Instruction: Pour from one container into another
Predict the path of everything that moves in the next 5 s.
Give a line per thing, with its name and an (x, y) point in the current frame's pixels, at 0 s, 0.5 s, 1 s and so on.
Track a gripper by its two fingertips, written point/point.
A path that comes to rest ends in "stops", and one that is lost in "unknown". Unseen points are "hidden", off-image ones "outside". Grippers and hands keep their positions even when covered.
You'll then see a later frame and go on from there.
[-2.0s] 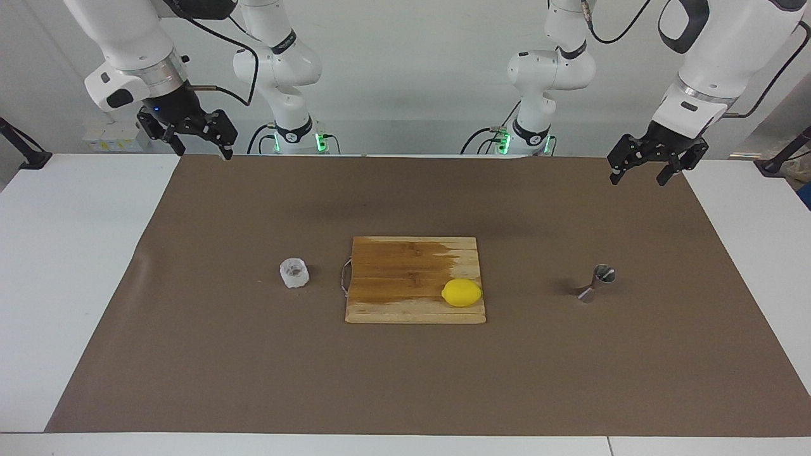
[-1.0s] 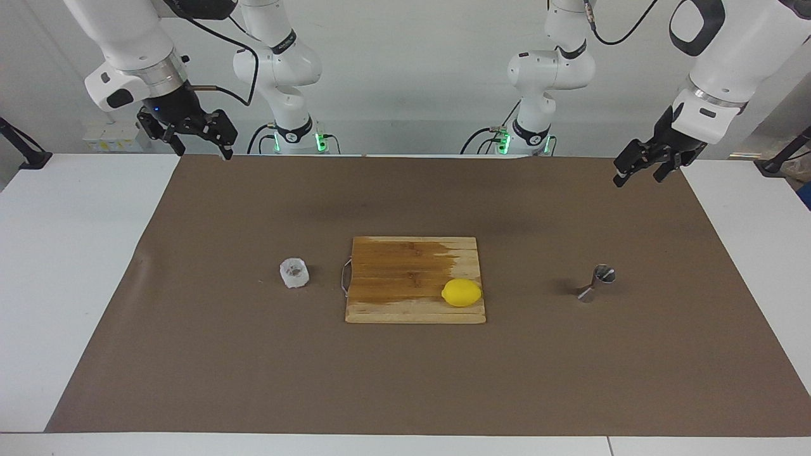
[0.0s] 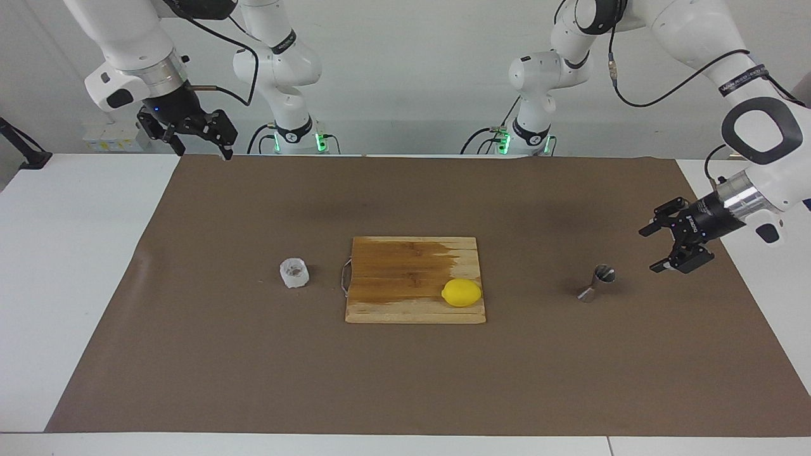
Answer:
metal jigger: (596, 282) (596, 282) (596, 282) (596, 282) (596, 282) (588, 282) (566, 281) (510, 277) (457, 268) (432, 262) (431, 261)
robot's left gripper: (654, 268)/(643, 235) (647, 293)/(633, 258) (623, 299)/(606, 268) (603, 301)/(584, 270) (605, 300)/(585, 270) (595, 293)/(590, 286) (582, 289)/(576, 282) (504, 290)/(497, 283) (459, 279)/(451, 272) (435, 272)/(428, 265) (431, 270)/(425, 262)

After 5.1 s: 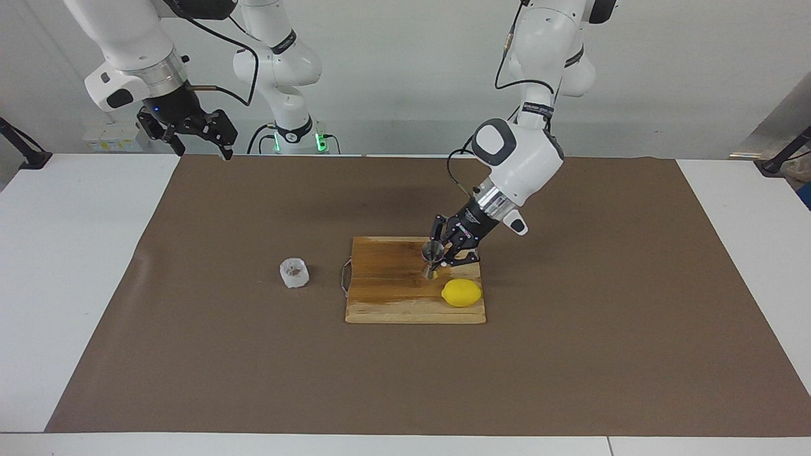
metal jigger: (431, 261) (423, 257) (412, 258) stops
robot's left gripper: (433, 270)/(427, 262) (425, 267)/(420, 259) (415, 266)/(409, 259) (410, 266)/(405, 259) (411, 265)/(403, 256) (425, 271)/(402, 247) (423, 266)/(401, 242) (422, 258)/(398, 234) (415, 252)/(398, 231) (406, 248)/(401, 233) (422, 255)/(438, 243)
robot's right gripper: (183, 152)/(228, 156) (183, 152)/(228, 156) (183, 152)/(228, 156) (183, 152)/(228, 156) (183, 152)/(228, 156) (183, 152)/(228, 156) (183, 152)/(228, 156) (174, 146)/(219, 150) (196, 164)/(240, 152) (228, 186)/(263, 161) (245, 225)/(264, 192)

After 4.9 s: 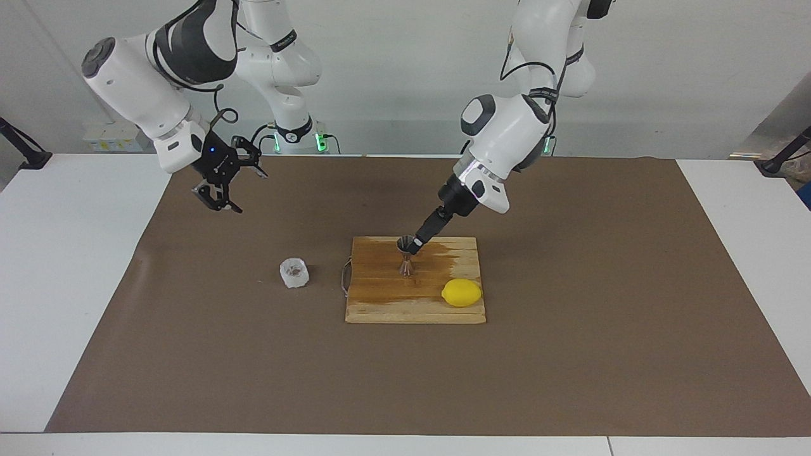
small translucent white cup: (294, 272) (294, 272) (294, 272) (294, 272) (294, 272) (295, 272) (303, 271) (330, 252) (360, 234) (377, 233) (387, 233)
robot's left gripper: (410, 251)/(420, 239) (459, 260)/(485, 248) (547, 232)/(581, 227) (595, 197)/(634, 193) (640, 186)/(682, 182) (634, 189)/(677, 186) (626, 185)/(668, 184) stops
robot's right gripper: (241, 208)/(264, 177) (259, 256)/(271, 222) (276, 275)/(282, 243) (289, 285)/(294, 255) (295, 288)/(299, 258) (304, 285)/(305, 267) (310, 284)/(312, 269) (341, 264)/(342, 248) (367, 250)/(368, 234) (385, 247)/(385, 232) (394, 246)/(391, 232)

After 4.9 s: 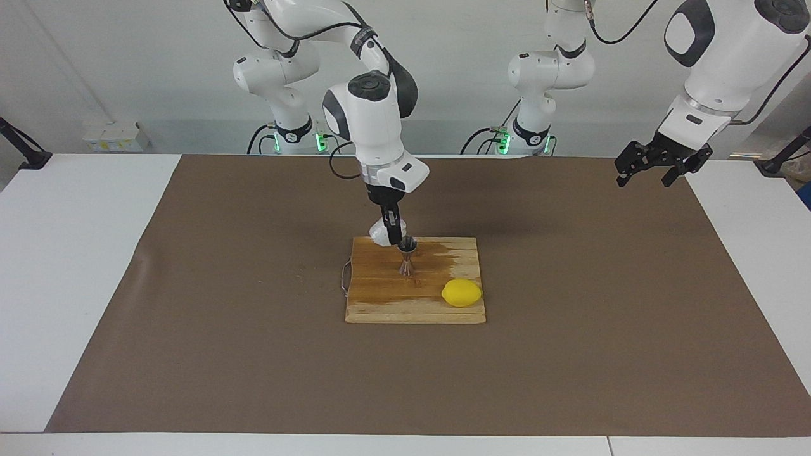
small translucent white cup: (388, 232) (386, 235) (385, 238) (386, 238) (383, 237) (350, 243) (310, 257) (292, 269) stops
robot's right gripper: (396, 245)/(393, 231) (395, 251)/(389, 239) (395, 253)/(389, 241) (393, 254)/(388, 241) (396, 250)/(392, 237) (361, 255)/(361, 240) (316, 271)/(319, 256) (301, 285)/(305, 266) (294, 276)/(304, 244) (279, 268)/(300, 238) (246, 245)/(282, 228)

